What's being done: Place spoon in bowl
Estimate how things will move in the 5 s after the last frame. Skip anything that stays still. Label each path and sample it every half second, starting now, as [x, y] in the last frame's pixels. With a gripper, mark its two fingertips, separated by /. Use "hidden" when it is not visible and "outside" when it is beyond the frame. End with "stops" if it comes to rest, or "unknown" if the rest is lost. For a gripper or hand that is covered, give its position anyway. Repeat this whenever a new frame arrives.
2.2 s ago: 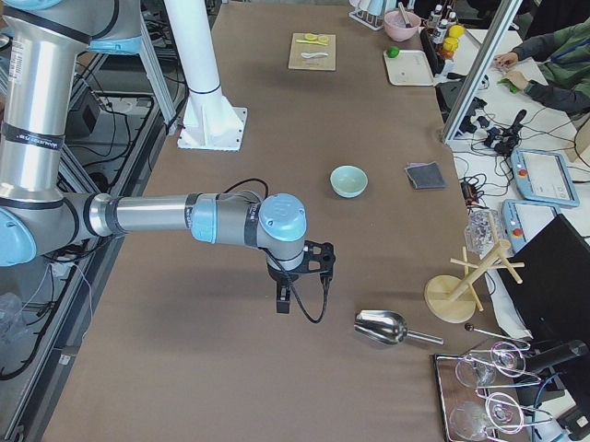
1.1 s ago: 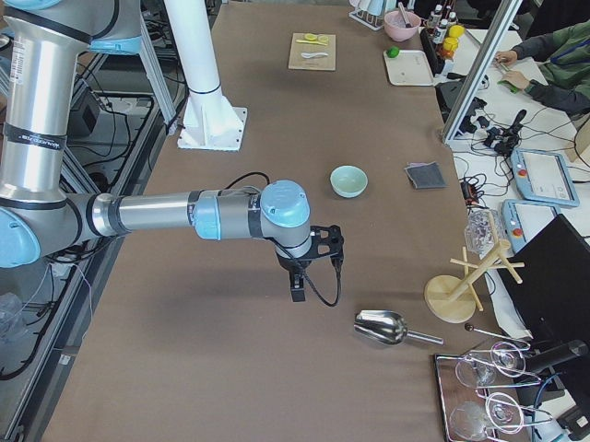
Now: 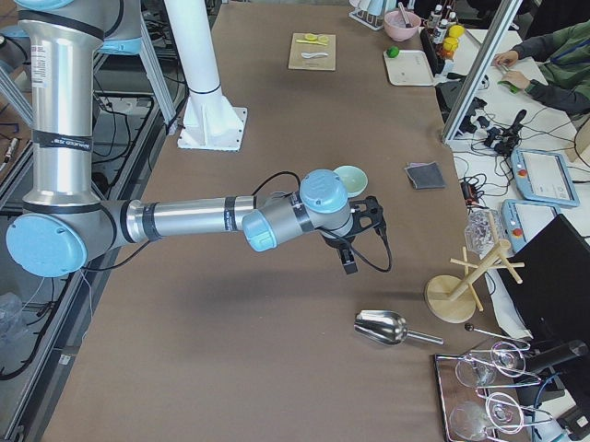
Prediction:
light green bowl: [348, 181] [348, 181] [348, 181] [349, 175] [349, 170] [351, 151] [336, 127] [329, 121] [327, 122] stops
left gripper: [352, 273]/[349, 268] [347, 235]/[347, 228] [342, 200]/[345, 190] [339, 191]/[344, 183] [336, 183]/[344, 175] [335, 162]/[344, 155] [319, 136]/[328, 131] [323, 135]/[328, 130] [336, 143]/[336, 139] [349, 152]/[345, 147] [364, 193]/[362, 188]
right gripper: outside outside outside outside outside outside outside outside outside [333, 29]/[332, 25] [327, 41]/[326, 38]

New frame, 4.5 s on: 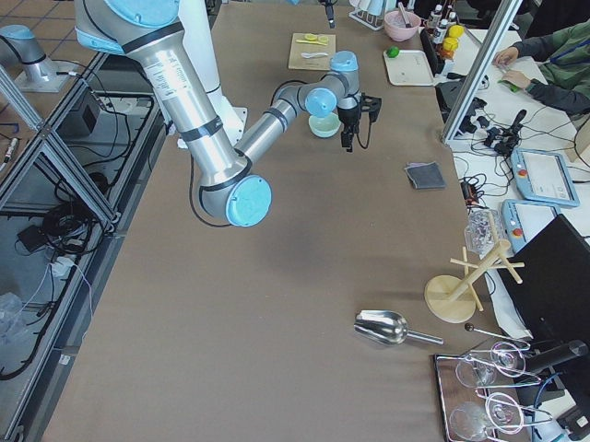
white spoon: [313, 55] [313, 55] [313, 55] [313, 55] [313, 55] [314, 55] [315, 58] [322, 67] [329, 88] [327, 108] [327, 116]
left gripper: [349, 152]/[345, 147] [365, 194]/[362, 189] [379, 233]/[378, 227] [377, 238]/[377, 232] [377, 239]/[377, 233] [376, 240]/[376, 234] [374, 243]/[374, 237] [370, 248]/[370, 241] [367, 252]/[367, 245] [367, 252]/[367, 245] [361, 259]/[361, 253]
right gripper: [333, 29]/[332, 25] [327, 42]/[326, 38] [321, 54]/[320, 50] [320, 56]/[319, 53] [319, 57]/[318, 53] [319, 57]/[318, 54] [321, 60]/[320, 56] [329, 67]/[328, 65] [337, 88]/[336, 85] [335, 108]/[334, 105] [336, 101]/[335, 97]

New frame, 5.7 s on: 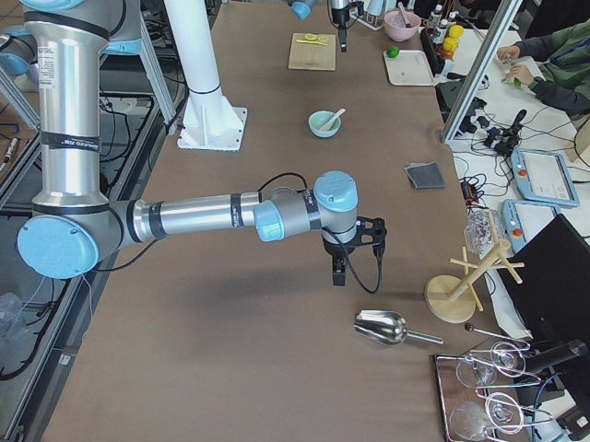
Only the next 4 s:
left gripper: [338, 285]/[338, 279] [327, 304]/[327, 298] [320, 317]/[321, 309] [317, 322]/[318, 315] [316, 322]/[317, 315] [315, 322]/[316, 315] stops

